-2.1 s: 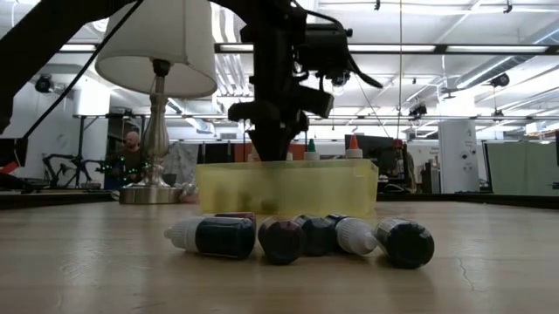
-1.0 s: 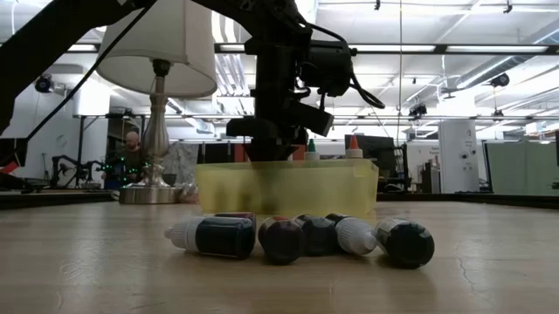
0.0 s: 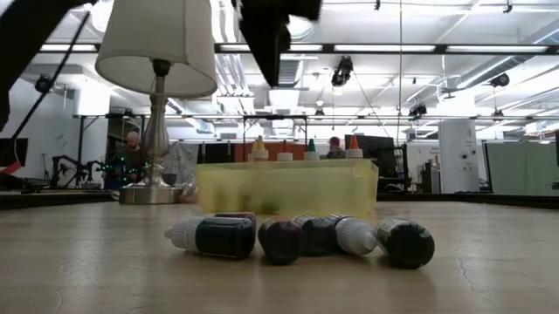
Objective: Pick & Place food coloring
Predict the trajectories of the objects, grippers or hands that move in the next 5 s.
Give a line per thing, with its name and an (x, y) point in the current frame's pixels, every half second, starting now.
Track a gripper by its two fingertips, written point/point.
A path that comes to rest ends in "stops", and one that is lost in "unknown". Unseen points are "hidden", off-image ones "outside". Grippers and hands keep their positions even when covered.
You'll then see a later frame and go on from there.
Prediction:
robot's left gripper: (270, 85)/(268, 81) outside (241, 3)/outside outside outside outside outside stops
robot's right gripper: outside outside outside (470, 47)/(416, 82) (521, 119)/(432, 147) (436, 170)/(378, 179) (459, 242)/(385, 242) (427, 250)/(352, 246) (446, 218)/(388, 223) (431, 231)/(379, 232) (443, 250)/(383, 249)

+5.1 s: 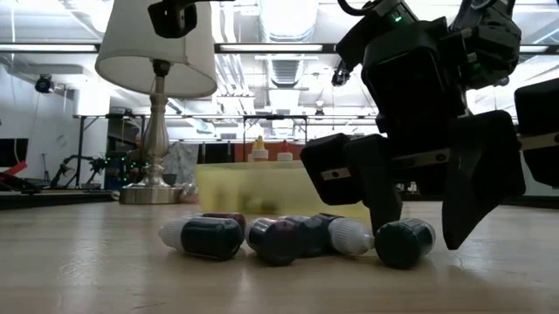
dark green food coloring bottle: (405, 242) (405, 242) (399, 144) (393, 48) (401, 24) (381, 28) (357, 79) (341, 119) (345, 143) (347, 166) (338, 174)
robot's right gripper: (444, 253)/(386, 252) (449, 259)/(405, 258) (428, 190)/(411, 193) (404, 53)/(396, 59) (411, 22)/(408, 29) (392, 21)/(390, 27) (365, 72)/(366, 75) (347, 109)/(349, 111) (346, 139)/(348, 140) (358, 155)/(360, 156) (345, 155)/(347, 156)

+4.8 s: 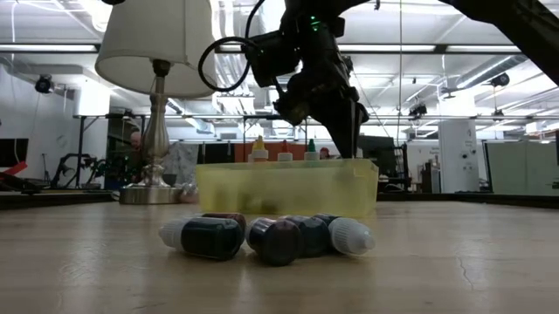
dark green food coloring bottle: (344, 174) (328, 174) (332, 188) (340, 196) (344, 199) stops
robot's right gripper: (350, 158)/(351, 159) (334, 160)/(336, 161) (338, 178)/(340, 179) (344, 181)/(346, 181) (352, 185)/(354, 186) (342, 180)/(348, 182) (318, 161)/(327, 165) (302, 55)/(307, 70) outside outside outside

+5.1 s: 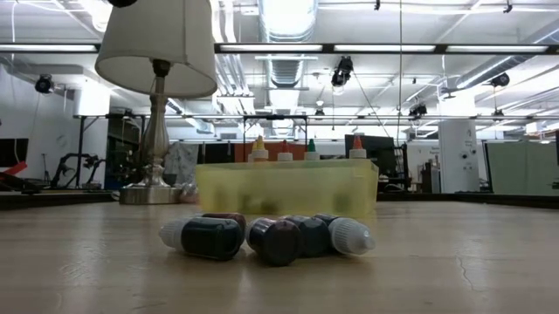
robot's right gripper: outside outside outside/(529, 1) (484, 55)/(489, 96) (486, 132)/(451, 170) (466, 140)/(433, 176) (427, 138)/(392, 178) (421, 157)/(361, 175) (409, 164)/(341, 171) (377, 160)/(317, 168) (392, 202)/(331, 199)

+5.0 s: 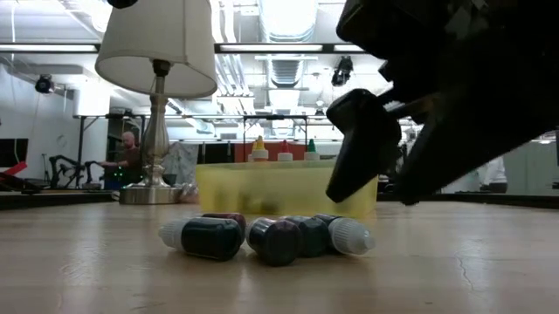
dark purple food coloring bottle: (341, 234) (341, 234) (335, 214) (328, 195) (322, 175) (277, 43) hidden hidden hidden hidden hidden
robot's right gripper: (392, 202)/(331, 199) (409, 283)/(339, 252) (363, 267)/(303, 239) (352, 266)/(309, 246) (341, 194)/(301, 191) outside/(251, 29) outside outside outside outside outside

